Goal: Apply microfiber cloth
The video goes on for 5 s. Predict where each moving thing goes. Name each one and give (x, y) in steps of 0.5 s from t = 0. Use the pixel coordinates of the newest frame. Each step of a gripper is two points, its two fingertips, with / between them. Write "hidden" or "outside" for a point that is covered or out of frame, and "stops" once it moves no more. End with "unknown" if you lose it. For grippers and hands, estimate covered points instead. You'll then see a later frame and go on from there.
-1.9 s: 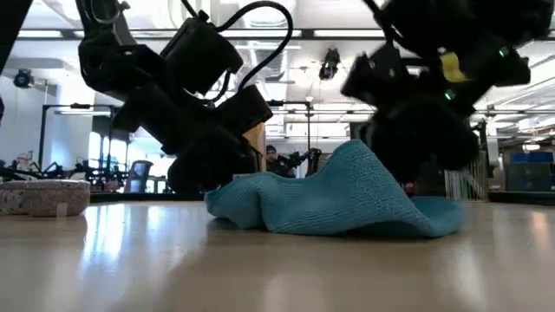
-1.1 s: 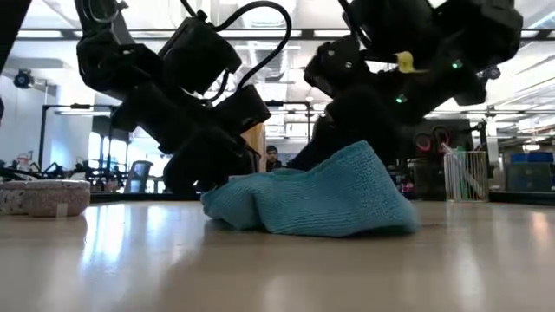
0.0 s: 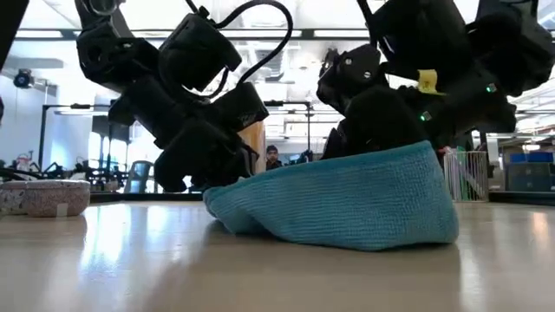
teal microfiber cloth: (339, 201) (323, 203) (310, 198) (330, 204) (349, 211) (361, 212) (373, 213) (356, 216) (319, 219) (335, 217) (360, 208)
left gripper: (263, 199)/(254, 196) (264, 199)/(255, 196) (264, 199)/(255, 196) (286, 198)/(277, 194) (309, 196)/(299, 192) (312, 196)/(303, 192) stops
right gripper: (312, 178)/(321, 182) (308, 180)/(317, 185) (271, 179)/(279, 185) (309, 179)/(317, 184) (347, 178)/(356, 184) (360, 176)/(368, 182) (372, 174)/(381, 181) (349, 172)/(358, 179) (302, 170)/(310, 177) (328, 166)/(336, 172) (319, 153)/(328, 159)

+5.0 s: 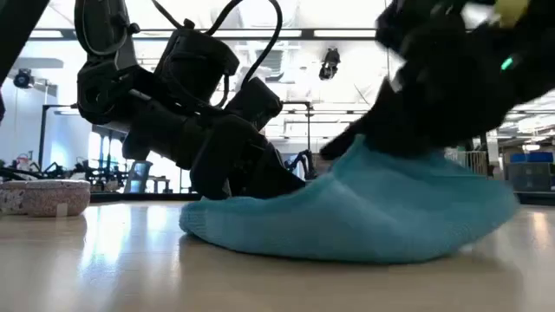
teal microfiber cloth: (360, 208) (382, 218) (351, 217) (351, 218) (339, 217) (288, 210) (285, 210) (283, 210) (286, 207) (286, 203) (293, 203)
left gripper: (317, 194)/(307, 191) (317, 194)/(307, 191) (317, 194)/(307, 191) (317, 194)/(307, 191) (315, 195)/(305, 191) (308, 196)/(298, 193) (306, 195)/(297, 192) (305, 194)/(295, 190) (304, 192)/(294, 189) (302, 193)/(292, 190) (300, 195)/(290, 192)
right gripper: (319, 153)/(328, 159) (388, 159)/(397, 167) (318, 167)/(327, 173) (362, 174)/(373, 180) (389, 181)/(402, 187) (360, 187)/(369, 194) (362, 188)/(370, 196) (363, 190)/(372, 198) (358, 186)/(367, 194) (280, 172)/(288, 179) (284, 179)/(293, 186)

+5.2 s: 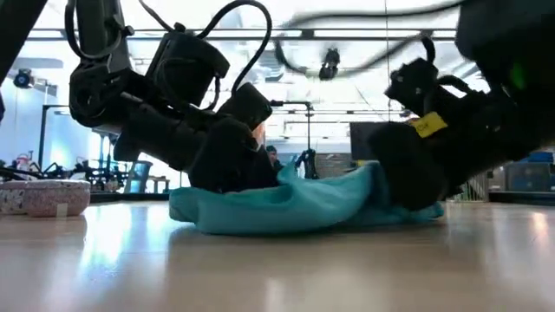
teal microfiber cloth: (301, 203) (292, 205) (294, 205) (297, 204) (300, 204) (297, 203) (274, 200) (300, 210) (363, 214) stops
left gripper: (299, 196)/(290, 192) (295, 198)/(285, 195) (293, 198)/(284, 195) (293, 198)/(284, 194) (293, 197)/(284, 194) (293, 197)/(284, 193) (293, 197)/(284, 193) (298, 195)/(288, 192) (301, 195)/(292, 191) (297, 195)/(288, 191) (287, 196)/(277, 193)
right gripper: (317, 186)/(325, 193) (276, 184)/(284, 191) (273, 183)/(282, 190) (312, 180)/(321, 188) (351, 177)/(359, 185) (377, 177)/(386, 185) (353, 185)/(363, 194) (403, 193)/(415, 206) (483, 157)/(506, 193) (457, 121)/(487, 191) (385, 150)/(414, 195)

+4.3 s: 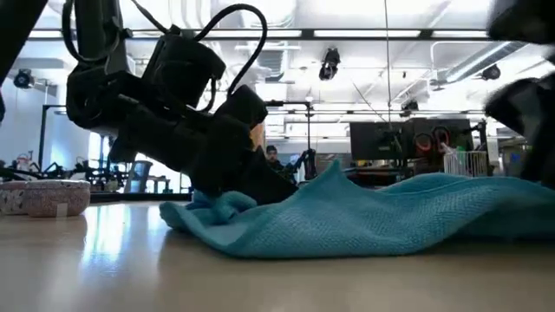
teal microfiber cloth: (369, 214) (365, 216) (362, 217) (356, 219) (347, 220) (347, 220) (347, 220) (347, 220) (339, 220) (330, 219) (320, 219)
black smartphone: hidden hidden hidden (282, 192) (283, 173) (305, 176) (399, 154) (490, 157) (522, 179) (538, 196) (539, 204)
left gripper: (302, 194)/(292, 191) (291, 195)/(281, 193) (280, 197)/(270, 195) (274, 198)/(260, 186) (273, 199)/(253, 167) (273, 200)/(252, 171) (272, 200)/(256, 186) (271, 201)/(258, 196) stops
right gripper: (486, 109)/(516, 189) (414, 139)/(443, 193) (342, 168)/(370, 197) (293, 173)/(317, 187) (284, 153)/(300, 165) (307, 161)/(325, 169) (390, 133)/(406, 145) (487, 138)/(500, 151) (518, 165)/(533, 176) (520, 186)/(538, 196) (512, 192)/(538, 198)

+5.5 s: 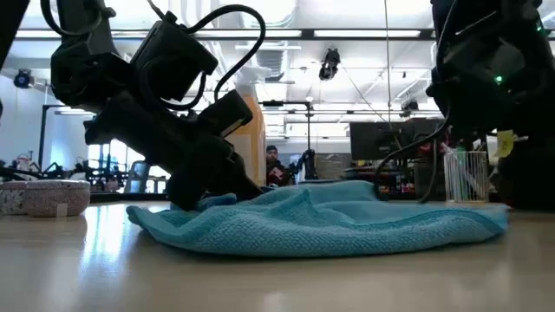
teal microfiber cloth: (318, 221) (318, 220) (310, 222) (289, 227) (250, 236) (236, 211) (243, 201) (254, 199) stops
left gripper: (271, 201)/(261, 198) (271, 201)/(261, 198) (264, 201)/(252, 198) (242, 169)/(228, 179) (200, 45)/(168, 95) (183, 93)/(141, 129) (182, 111)/(152, 105) (217, 145)/(188, 106) (251, 165)/(215, 122) (247, 117)/(206, 102) (221, 58)/(174, 79)
right gripper: (505, 192)/(539, 198) (496, 179)/(543, 190) (461, 182)/(504, 192) (401, 190)/(430, 201) (334, 214)/(356, 222) (279, 190)/(293, 195) (281, 171)/(293, 178) (302, 167)/(315, 174) (279, 154)/(307, 163) (285, 112)/(310, 123) (331, 62)/(347, 77)

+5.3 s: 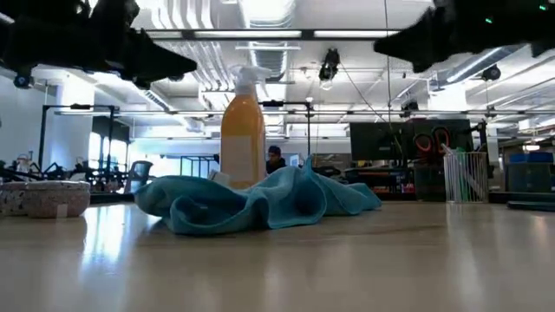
left gripper: (197, 66)/(149, 87) (173, 77)/(125, 105) (147, 84)/(123, 116) (140, 76)/(119, 113) (132, 68)/(114, 111) (132, 77)/(114, 115) (134, 91)/(115, 120) (135, 96)/(115, 124) (135, 101)/(115, 127) stops
right gripper: (374, 46)/(417, 71) (408, 59)/(446, 93) (425, 82)/(460, 113) (429, 87)/(462, 116) (433, 92)/(464, 120) stops

